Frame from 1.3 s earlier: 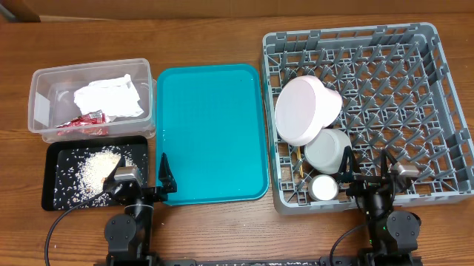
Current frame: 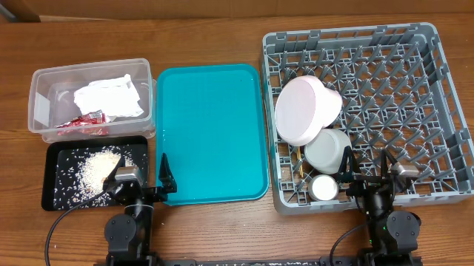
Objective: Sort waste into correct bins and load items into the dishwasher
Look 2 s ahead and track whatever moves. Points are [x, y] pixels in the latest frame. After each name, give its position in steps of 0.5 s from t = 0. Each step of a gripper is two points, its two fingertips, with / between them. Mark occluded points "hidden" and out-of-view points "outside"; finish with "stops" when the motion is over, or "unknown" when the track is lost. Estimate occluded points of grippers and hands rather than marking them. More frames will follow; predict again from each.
robot's right gripper: [348, 148]/[384, 150] [338, 152]/[377, 147] stops

